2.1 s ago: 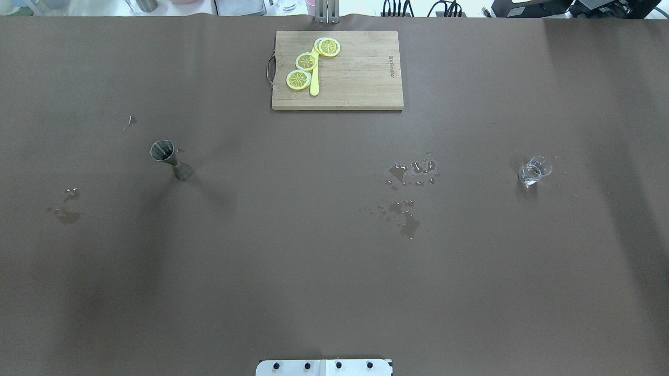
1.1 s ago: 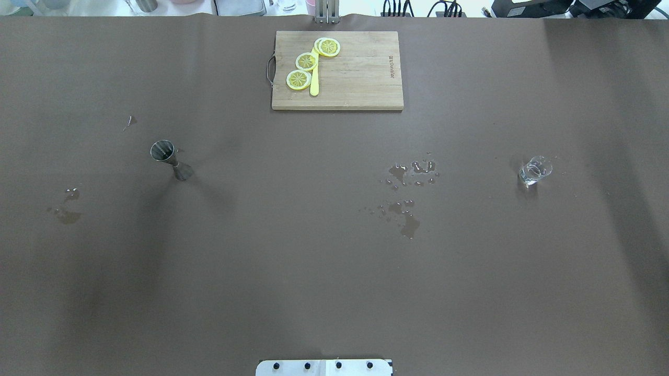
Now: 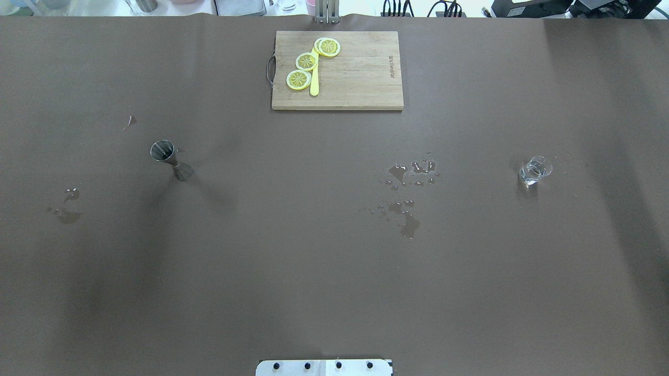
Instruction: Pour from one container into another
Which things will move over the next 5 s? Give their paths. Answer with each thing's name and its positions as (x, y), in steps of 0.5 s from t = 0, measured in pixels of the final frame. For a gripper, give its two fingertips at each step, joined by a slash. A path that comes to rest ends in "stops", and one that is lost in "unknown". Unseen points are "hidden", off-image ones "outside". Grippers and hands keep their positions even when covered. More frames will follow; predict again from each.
robot's left gripper: outside outside outside outside outside outside outside outside outside/(10, 106) (21, 132)/(68, 112) (92, 159)/(136, 137)
robot's right gripper: outside outside outside outside outside (656, 92)/outside (644, 94)/(663, 67) (623, 128)/(634, 96) (613, 151)/(618, 116) (612, 158)/(614, 123) (608, 152)/(613, 117)

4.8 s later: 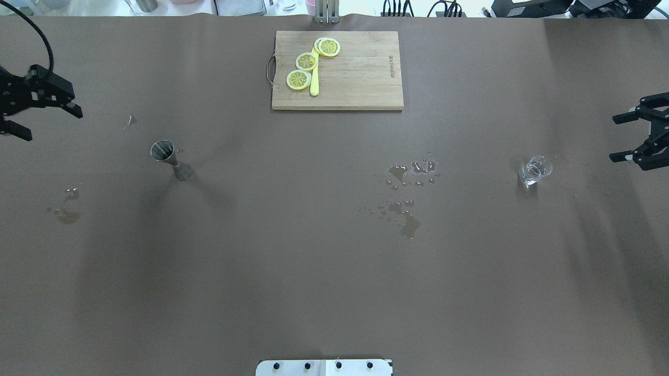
robot's left gripper: (66, 149)/(112, 128) (121, 176)/(165, 159) (145, 210)/(190, 203) (151, 213)/(194, 206) (147, 202)/(187, 194) (144, 193)/(182, 184) (152, 187)/(189, 178) (158, 178)/(194, 171) (156, 166)/(191, 161) (162, 158)/(195, 154) (168, 154)/(192, 151)
robot's right gripper: (609, 153)/(613, 118) (608, 151)/(613, 117) (611, 159)/(612, 122) (611, 175)/(606, 139) (597, 183)/(591, 148) (582, 190)/(577, 155) (572, 189)/(568, 155) (559, 189)/(555, 156) (550, 190)/(547, 158) (544, 188)/(541, 156) (541, 192)/(538, 160)

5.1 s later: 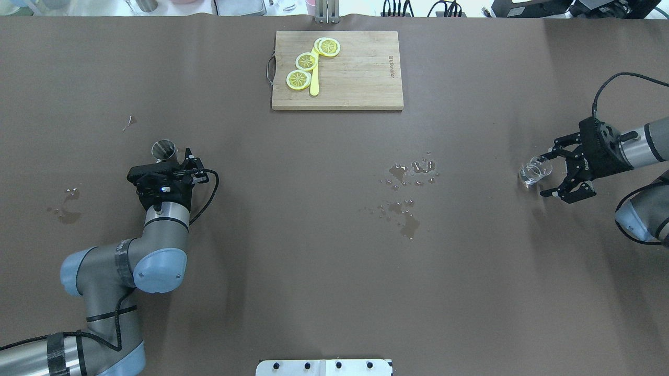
steel jigger: (172, 160) (175, 145) (183, 120) (213, 93) (258, 79) (297, 101) (316, 109) (349, 121) (373, 161) (364, 178) (352, 172)
small clear glass measuring cup: (534, 171) (534, 171) (534, 171) (534, 171) (534, 171) (534, 171) (534, 172) (531, 171) (528, 160) (515, 145) (501, 131)
robot's left gripper: (170, 154)/(190, 151) (177, 144)/(187, 143) (176, 121)/(187, 122) (214, 88)/(224, 91) (260, 74)/(269, 79) (298, 101)/(306, 106) (316, 112)/(325, 117) (350, 116)/(358, 123) (380, 156)/(387, 164) (371, 173)/(378, 182) (359, 159)/(366, 168)
robot's right gripper: (541, 193)/(538, 161) (537, 191)/(534, 159) (535, 189)/(533, 159) (533, 187)/(531, 160) (532, 188)/(530, 161) (531, 188)/(529, 163) (529, 186)/(528, 167) (527, 183)/(526, 166) (521, 174)/(520, 156) (508, 159)/(506, 141) (491, 145)/(492, 126)

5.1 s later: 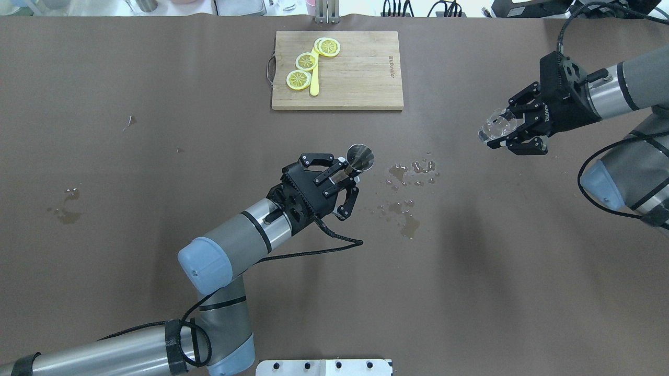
steel jigger: (350, 169) (341, 143) (332, 125) (341, 121) (344, 119) stops
small clear glass measuring cup: (499, 128) (480, 131) (473, 133) (469, 137) (468, 133) (455, 126) (443, 119) (430, 112) (417, 104) (404, 97) (395, 92)
robot's left gripper: (359, 157)/(366, 166) (349, 133)/(356, 142) (336, 114)/(343, 123) (345, 112)/(352, 120) (346, 112)/(354, 120) (346, 114)/(354, 121) stops
robot's right gripper: (488, 145)/(489, 125) (470, 150)/(473, 130) (465, 153)/(468, 131) (463, 156)/(463, 132) (457, 149)/(457, 125) (449, 146)/(450, 122) (439, 143)/(440, 119) (428, 134)/(430, 111) (414, 125)/(418, 101) (405, 121)/(410, 98) (396, 117)/(401, 95)

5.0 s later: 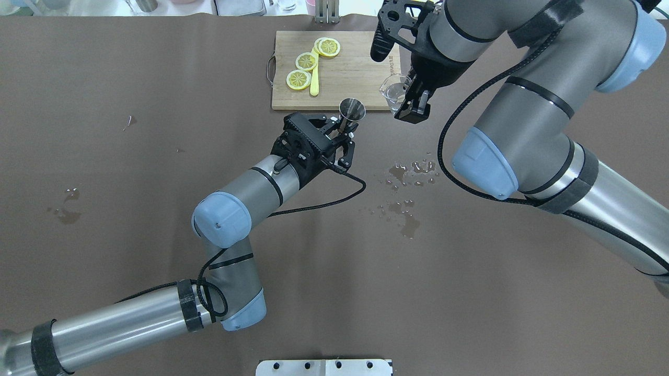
small clear glass measuring cup: (395, 92) (390, 92) (388, 92) (385, 93) (382, 95) (381, 96) (382, 98) (383, 100) (380, 101) (374, 102) (371, 103)

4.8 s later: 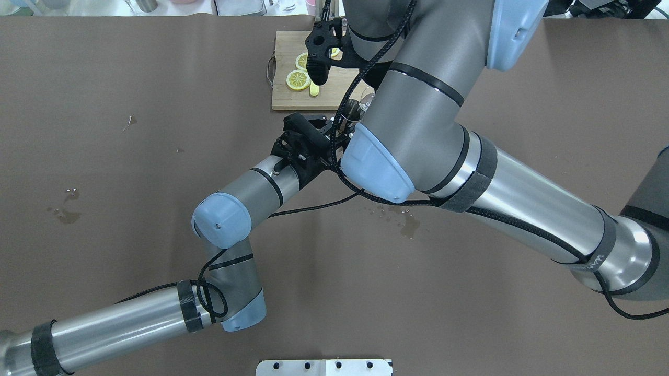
steel jigger: (347, 122) (347, 122) (347, 122) hidden hidden hidden hidden hidden (334, 120) (313, 111) (284, 99)
small clear glass measuring cup: (371, 103) hidden hidden hidden hidden hidden hidden hidden (441, 69) (453, 77) (468, 88)
robot's left gripper: (350, 118)/(357, 125) (350, 118)/(357, 125) (349, 118)/(357, 125) (349, 118)/(356, 125) (348, 118)/(356, 125) (347, 117)/(354, 125) (346, 117)/(354, 124) (346, 117)/(354, 124) (341, 117)/(349, 124) (327, 104)/(335, 111) (305, 79)/(313, 86)
robot's right gripper: (392, 125)/(394, 101) (400, 125)/(400, 100) (395, 127)/(395, 103) (392, 125)/(393, 102) (389, 121)/(390, 98) (385, 118)/(387, 94) (384, 107)/(386, 82) (409, 100)/(411, 75) (437, 94)/(439, 71) (464, 94)/(465, 72) (468, 98)/(471, 77)

